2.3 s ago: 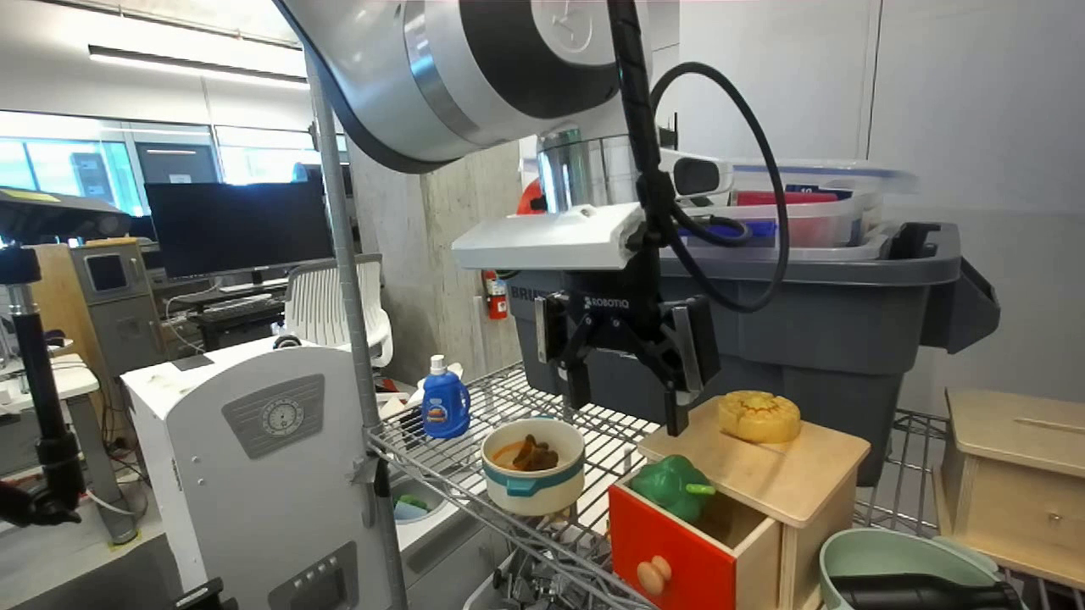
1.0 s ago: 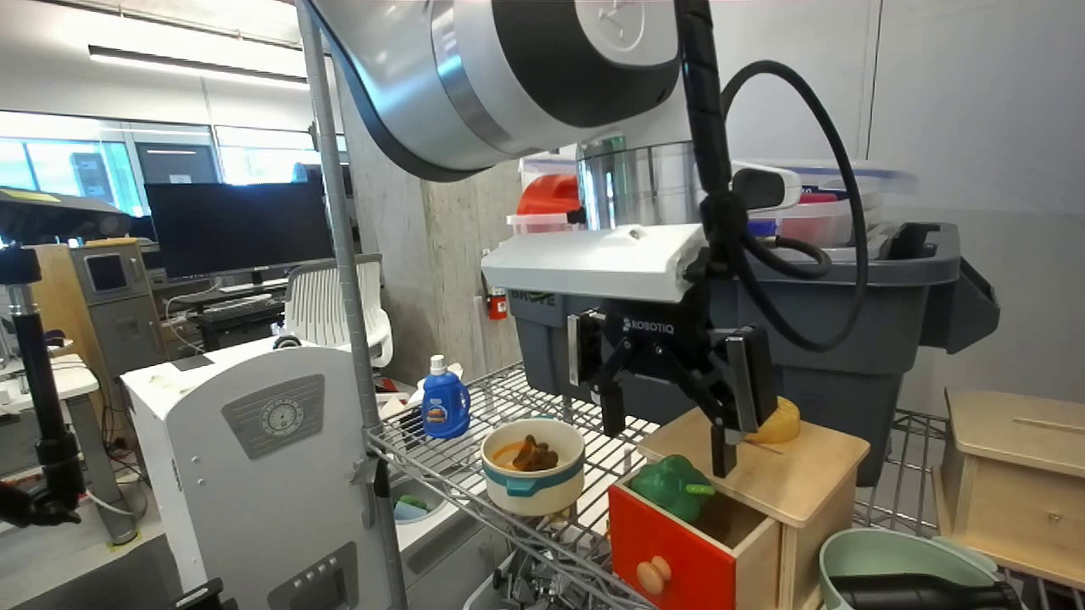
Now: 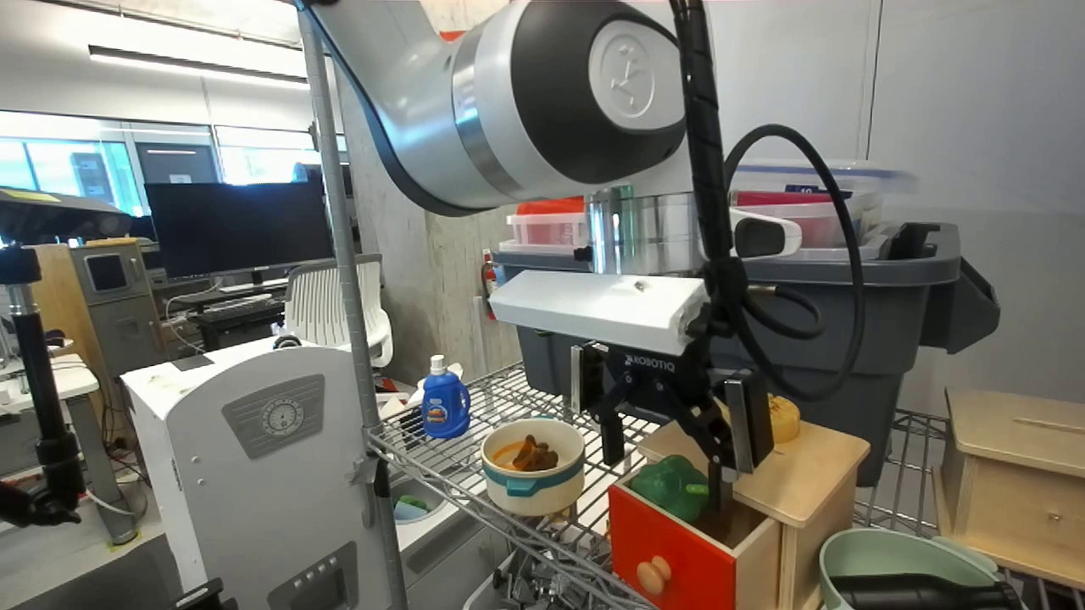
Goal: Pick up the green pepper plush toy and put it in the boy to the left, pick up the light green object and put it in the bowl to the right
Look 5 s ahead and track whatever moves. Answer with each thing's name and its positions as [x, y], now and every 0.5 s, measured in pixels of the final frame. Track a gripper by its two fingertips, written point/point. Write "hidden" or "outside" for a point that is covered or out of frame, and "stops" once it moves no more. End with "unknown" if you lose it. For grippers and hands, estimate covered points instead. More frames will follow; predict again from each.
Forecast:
green pepper plush toy: [671, 491] [671, 491] [671, 491] [678, 495] [679, 496] [669, 492] [656, 485] [640, 471] [618, 445] [598, 426] [577, 406]
gripper: [715, 505]/[617, 464] [731, 515]/[627, 471] [733, 523]/[631, 478] [719, 524]/[643, 490] [704, 519]/[653, 496] [697, 514]/[647, 492] [681, 504]/[633, 483] [655, 482]/[609, 465] [636, 453]/[592, 439] [626, 444]/[582, 430] [594, 413]/[553, 405]

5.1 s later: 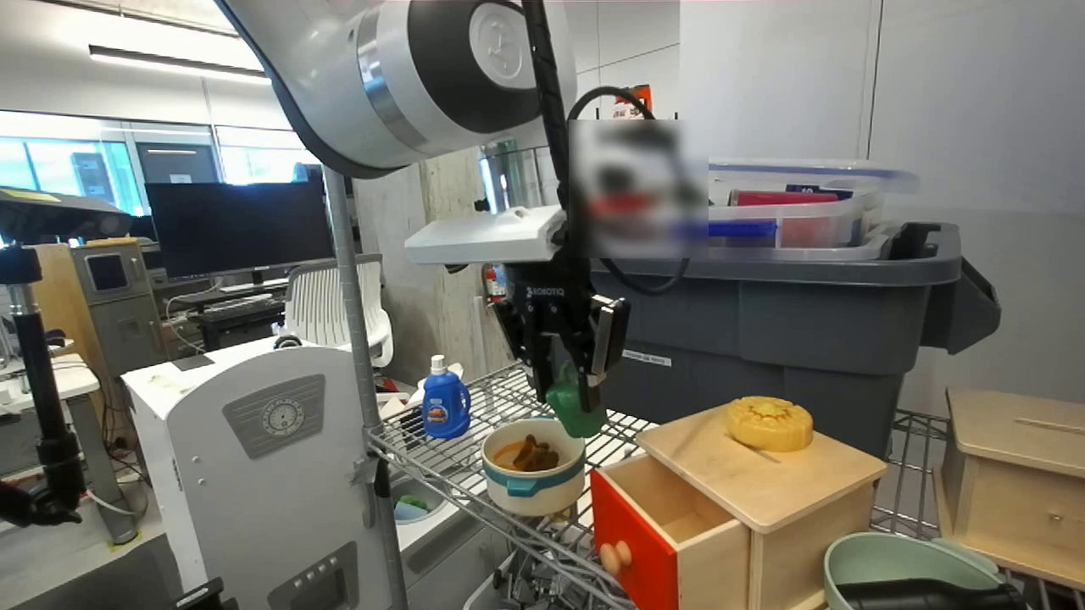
green pepper plush toy: [575, 403] [552, 377] [549, 388] [531, 456] [527, 469] stops
gripper: [587, 406]/[548, 399] [567, 375]/[530, 371] [560, 391]/[526, 387] [572, 386]/[511, 380] [565, 388]/[502, 381] [539, 411]/[475, 400] [497, 396]/[435, 387] [492, 361]/[430, 355] [509, 341]/[444, 336] [435, 331]/[380, 331] [438, 313]/[383, 316]

